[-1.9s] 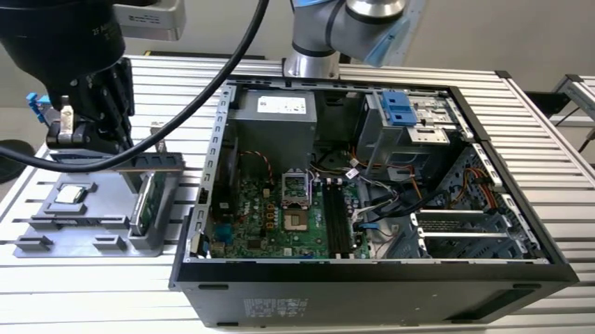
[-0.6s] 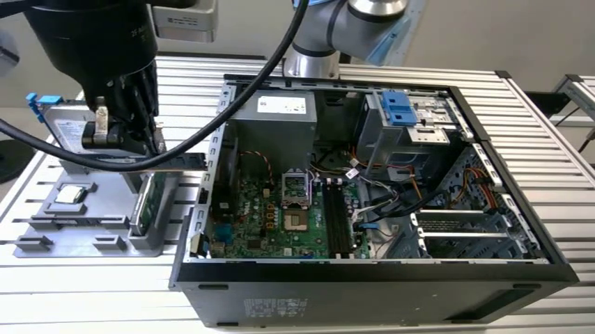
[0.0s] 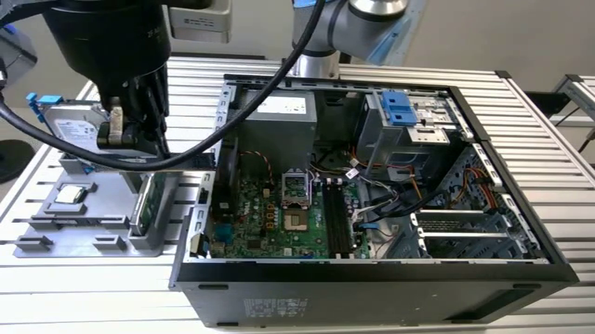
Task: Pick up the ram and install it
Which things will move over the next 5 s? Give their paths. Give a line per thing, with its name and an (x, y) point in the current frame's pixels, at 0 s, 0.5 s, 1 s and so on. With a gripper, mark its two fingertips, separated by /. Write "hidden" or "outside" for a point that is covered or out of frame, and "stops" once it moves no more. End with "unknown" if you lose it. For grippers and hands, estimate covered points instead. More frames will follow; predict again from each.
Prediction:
RAM stick: (151, 161) (159, 161) (167, 161) (175, 161) (183, 161) (192, 161) (201, 161) (210, 161) (218, 161) (225, 161) (232, 161)
gripper: (161, 164)/(161, 164) (170, 164)/(170, 164) (179, 164)/(179, 164) (187, 164)/(187, 164) (196, 164)/(196, 164) (204, 164)/(204, 164) (212, 164)/(212, 164) (220, 164)/(220, 164) (227, 164)/(227, 164) (235, 164)/(235, 164) (242, 164)/(242, 164)

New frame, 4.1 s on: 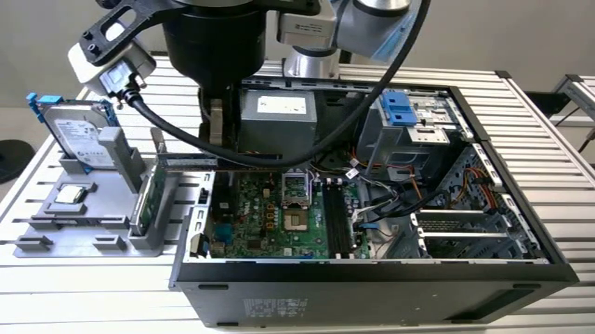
RAM stick: (219, 161) (227, 161) (234, 161) (241, 161) (248, 161) (255, 161) (261, 161) (267, 161) (273, 161) (279, 161) (285, 161)
gripper: (229, 164)/(229, 164) (236, 164)/(236, 164) (243, 164)/(243, 164) (250, 164)/(250, 164) (256, 164)/(256, 164) (263, 164)/(263, 164) (269, 164)/(269, 164) (275, 164)/(275, 164) (281, 164)/(281, 164) (287, 164)/(287, 164) (292, 164)/(292, 164)

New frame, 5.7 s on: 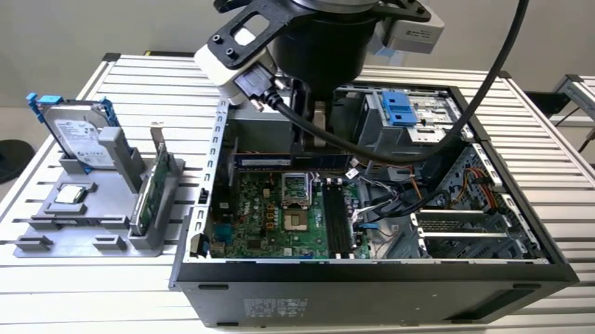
RAM stick: (293, 161) (297, 161) (303, 162) (309, 162) (314, 162) (319, 162) (324, 162) (329, 162) (334, 162) (338, 162) (343, 162)
gripper: (300, 163)/(300, 163) (305, 163)/(305, 163) (310, 163)/(310, 163) (316, 163)/(316, 163) (321, 163)/(321, 163) (326, 163)/(326, 163) (331, 163)/(331, 163) (335, 163)/(335, 163) (340, 163)/(340, 163) (344, 163)/(344, 163) (348, 163)/(348, 163)

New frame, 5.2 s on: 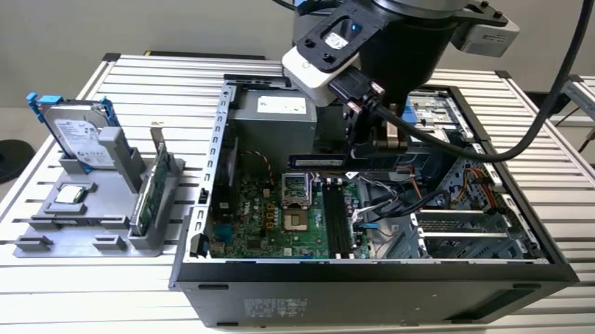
RAM stick: (345, 162) (349, 162) (353, 162) (357, 162) (360, 162) (364, 162) (368, 162) stops
gripper: (350, 163)/(350, 163) (354, 163)/(354, 163) (358, 163)/(358, 163) (362, 163)/(362, 163) (366, 163)/(366, 163) (369, 163)/(369, 163) (373, 163)/(373, 163) stops

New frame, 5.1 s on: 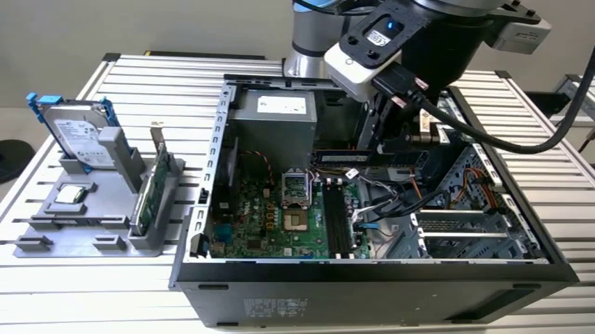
RAM stick: (370, 159) (368, 153) (366, 148) (365, 144) (364, 141) (363, 137) (362, 135) (361, 132) (360, 130) (360, 128) (359, 125)
gripper: (375, 159)/(375, 159) (373, 154)/(373, 154) (372, 149)/(372, 149) (371, 145)/(371, 145) (370, 142)/(370, 142) (369, 138)/(369, 138) (368, 136)/(368, 136) (367, 133)/(367, 133) (366, 131)/(366, 131) stops

